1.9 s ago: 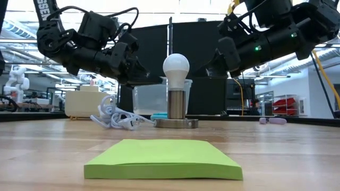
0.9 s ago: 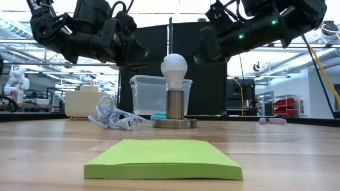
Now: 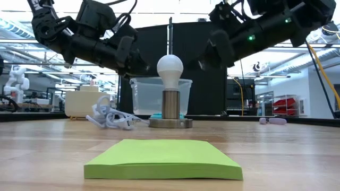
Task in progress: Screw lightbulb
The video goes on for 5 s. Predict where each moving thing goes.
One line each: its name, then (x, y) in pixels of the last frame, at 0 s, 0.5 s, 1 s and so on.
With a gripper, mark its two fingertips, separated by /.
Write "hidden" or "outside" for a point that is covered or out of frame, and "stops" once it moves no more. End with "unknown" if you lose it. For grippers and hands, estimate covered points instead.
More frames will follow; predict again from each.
bundled white power cord: (112, 116) (112, 116) (112, 116) (112, 116) (112, 116) (112, 116) (108, 116) (105, 116) stops
robot's left gripper: (161, 74)/(161, 74) (155, 77)/(155, 77) (154, 69)/(154, 69) (158, 67)/(158, 67) (158, 68)/(158, 68) (157, 71)/(157, 71) (157, 75)/(157, 75) (155, 70)/(155, 70) (149, 58)/(149, 58) (153, 62)/(153, 62) (155, 68)/(155, 68)
robot's right gripper: (185, 64)/(185, 64) (190, 69)/(190, 69) (189, 66)/(189, 66) (184, 60)/(184, 60) (181, 63)/(181, 63) (178, 68)/(178, 68) (180, 70)/(180, 70) (183, 74)/(183, 74) (181, 68)/(181, 68) (178, 66)/(178, 66) (179, 65)/(179, 65)

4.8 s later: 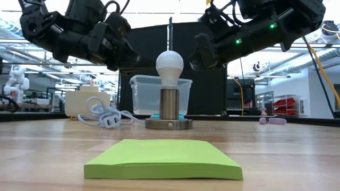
white light bulb: (169, 68) (161, 65) (158, 65) (158, 65) (159, 65) (159, 66) (159, 66) (159, 65) stops
metal lamp base with socket: (169, 111) (160, 111) (157, 111) stops
bundled white power cord: (107, 116) (101, 115) stops
robot's left gripper: (155, 65)/(155, 65) (155, 71)/(155, 71) (152, 72)/(152, 72) (139, 55)/(139, 55) (144, 58)/(144, 58) (146, 64)/(146, 64) (147, 72)/(147, 72) (146, 68)/(146, 68) (137, 50)/(137, 50) (143, 59)/(143, 59) (146, 65)/(146, 65)
robot's right gripper: (179, 65)/(179, 65) (178, 65)/(178, 65) (179, 64)/(179, 64) (177, 59)/(177, 59) (172, 52)/(172, 52) (171, 54)/(171, 54) (171, 54)/(171, 54) (179, 78)/(179, 78) (172, 69)/(172, 69) (168, 63)/(168, 63) (169, 64)/(169, 64)

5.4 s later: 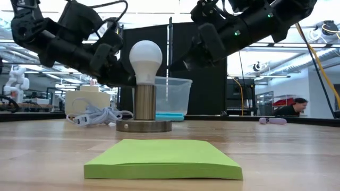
white light bulb: (146, 60) (146, 60) (146, 60) (146, 60) (146, 60) (147, 61) (146, 60) (146, 61) (146, 61) (145, 61) (138, 60)
metal lamp base with socket: (144, 111) (144, 111) (144, 111) (144, 111) (144, 111) (145, 111) (146, 111) (146, 111) (146, 111) (145, 111) (137, 111)
robot's left gripper: (144, 84)/(144, 84) (137, 60)/(137, 60) (114, 50)/(114, 50) (128, 49)/(128, 49) (129, 47)/(129, 47) (131, 51)/(131, 51) (133, 65)/(133, 65) (132, 62)/(132, 62) (122, 47)/(122, 47) (132, 59)/(132, 59) (134, 73)/(134, 73)
robot's right gripper: (169, 67)/(169, 67) (171, 70)/(171, 70) (169, 63)/(169, 63) (166, 54)/(166, 54) (164, 49)/(164, 49) (158, 62)/(158, 62) (161, 68)/(161, 68) (166, 77)/(166, 77) (159, 63)/(159, 63) stops

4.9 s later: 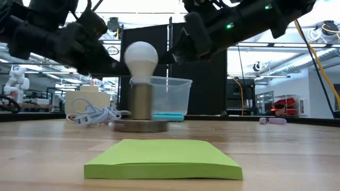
white light bulb: (141, 60) (128, 58) (130, 59) (139, 60) (146, 62) (147, 62) (148, 63) (148, 63) (148, 64) (147, 64) (141, 65)
metal lamp base with socket: (141, 111) (126, 111) (128, 111) (137, 111) (145, 111) (147, 111) (147, 111) (146, 111) (146, 111) (146, 111) (139, 111)
robot's left gripper: (133, 72)/(133, 72) (133, 71)/(133, 71) (112, 42)/(112, 42) (122, 66)/(122, 66) (138, 80)/(138, 80) (130, 55)/(130, 55) (133, 61)/(133, 61) (135, 75)/(135, 75) (130, 57)/(130, 57) (130, 56)/(130, 56) (135, 68)/(135, 68)
robot's right gripper: (158, 60)/(158, 60) (158, 62)/(158, 62) (157, 60)/(157, 60) (155, 58)/(155, 58) (160, 66)/(160, 66) (160, 66)/(160, 66) (159, 63)/(159, 63) (160, 68)/(160, 68) (165, 76)/(165, 76) (160, 65)/(160, 65) (160, 69)/(160, 69)

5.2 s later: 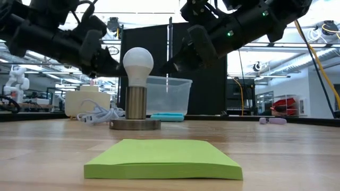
white light bulb: (138, 65) (138, 65) (141, 66) (140, 66) (136, 66) (134, 65) (133, 65) (140, 67) (145, 67) stops
metal lamp base with socket: (135, 111) (135, 111) (138, 111) (137, 111) (134, 111) (131, 111) (131, 111) (137, 111) (143, 111) stops
bundled white power cord: (100, 114) (100, 114) (101, 114) (101, 114) (100, 114) (99, 114) (99, 114) (101, 114) (104, 114) (121, 114) (132, 114)
robot's left gripper: (133, 74)/(133, 74) (128, 46)/(128, 46) (126, 63)/(126, 63) (129, 65)/(129, 65) (132, 79)/(132, 79) (129, 72)/(129, 72) (112, 54)/(112, 54) (124, 63)/(124, 63) (136, 72)/(136, 72) (137, 77)/(137, 77) (134, 71)/(134, 71)
robot's right gripper: (159, 69)/(159, 69) (161, 65)/(161, 65) (157, 57)/(157, 57) (154, 59)/(154, 59) (153, 61)/(153, 61) (157, 71)/(157, 71) (155, 66)/(155, 66) (154, 65)/(154, 65) (157, 69)/(157, 69) (157, 72)/(157, 72) (161, 78)/(161, 78)

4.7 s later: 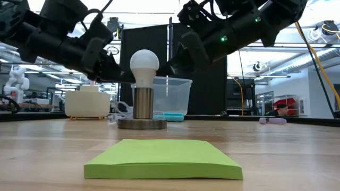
bundled white power cord: (132, 114) (132, 114) (132, 114) (132, 114) (134, 114) (135, 114) (135, 114) (135, 114) (135, 114) (138, 114) (143, 114)
robot's left gripper: (137, 80)/(137, 80) (126, 61)/(126, 61) (128, 59)/(128, 59) (132, 53)/(132, 53) (135, 66)/(135, 66) (134, 78)/(134, 78) (124, 46)/(124, 46) (130, 58)/(130, 58) (131, 63)/(131, 63) (130, 75)/(130, 75) (130, 67)/(130, 67)
robot's right gripper: (157, 71)/(157, 71) (161, 74)/(161, 74) (158, 67)/(158, 67) (158, 67)/(158, 67) (159, 68)/(159, 68) (158, 67)/(158, 67) (159, 68)/(159, 68) (154, 60)/(154, 60) (153, 60)/(153, 60) (152, 62)/(152, 62) (160, 79)/(160, 79)

